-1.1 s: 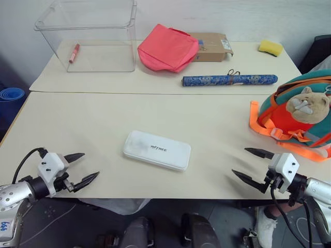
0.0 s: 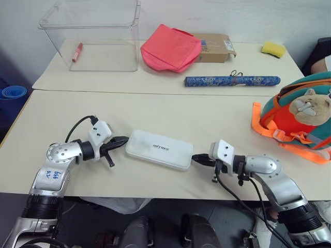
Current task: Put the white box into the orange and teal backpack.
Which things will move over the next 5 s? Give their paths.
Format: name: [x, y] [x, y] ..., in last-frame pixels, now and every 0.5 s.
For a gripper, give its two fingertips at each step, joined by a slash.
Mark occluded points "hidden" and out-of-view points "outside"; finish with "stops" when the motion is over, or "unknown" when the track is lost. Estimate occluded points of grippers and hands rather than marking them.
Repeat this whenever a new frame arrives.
white box: [159, 149] [172, 150] [170, 149] [170, 148] [169, 143] [169, 142] [170, 146] [170, 149] [155, 143] [139, 126] [153, 108]
orange and teal backpack: [305, 114] [305, 114] [305, 114] [309, 117] [309, 117] [308, 116] [306, 114] [304, 112] [274, 114] [240, 125] [240, 128]
beige plush keychain: [309, 107] [309, 107] [309, 107] [313, 111] [313, 111] [309, 107] [301, 100] [294, 94] [242, 97] [200, 120] [215, 137]
left gripper: [129, 137]/[129, 139] [129, 148]/[129, 150] [137, 154]/[139, 153] [146, 151]/[153, 142] [155, 148]/[160, 140] [156, 147]/[159, 143] [156, 147]/[159, 148] [157, 148]/[158, 153] [143, 142]/[145, 148] [127, 128]/[128, 132] [143, 113]/[143, 118]
right gripper: [192, 157]/[192, 158] [208, 146]/[208, 147] [205, 146]/[205, 147] [201, 146]/[201, 148] [209, 151]/[208, 157] [232, 146]/[228, 155] [259, 133]/[252, 141] [286, 120]/[277, 127] [246, 126]/[236, 133] [221, 147]/[211, 157] [237, 151]/[230, 160]

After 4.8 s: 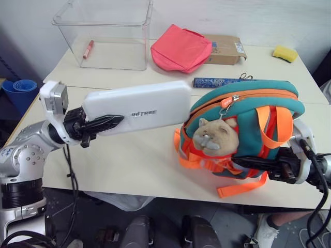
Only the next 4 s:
white box: [137, 107] [178, 109] [216, 112] hidden hidden hidden hidden hidden hidden
orange and teal backpack: [240, 128] [241, 128] [241, 128] [241, 125] [242, 121] [242, 120] [239, 122] [237, 125] [238, 127]
beige plush keychain: [216, 137] [214, 137] [212, 139] [212, 132] [213, 124] [206, 119] [190, 125] [174, 131] [167, 134]
left gripper: [123, 113]/[125, 117] [172, 114]/[171, 120] [216, 116]/[213, 126] [214, 113]/[214, 130] [211, 111]/[215, 134] [200, 112]/[204, 135] [175, 124]/[180, 146] [151, 136]/[156, 157] [129, 142]/[136, 163]
right gripper: [238, 151]/[232, 160] [235, 151]/[229, 160] [232, 152]/[226, 161] [229, 147]/[222, 155] [225, 142]/[218, 149] [226, 141]/[217, 148] [232, 145]/[218, 155] [237, 150]/[218, 161] [248, 155]/[229, 173]

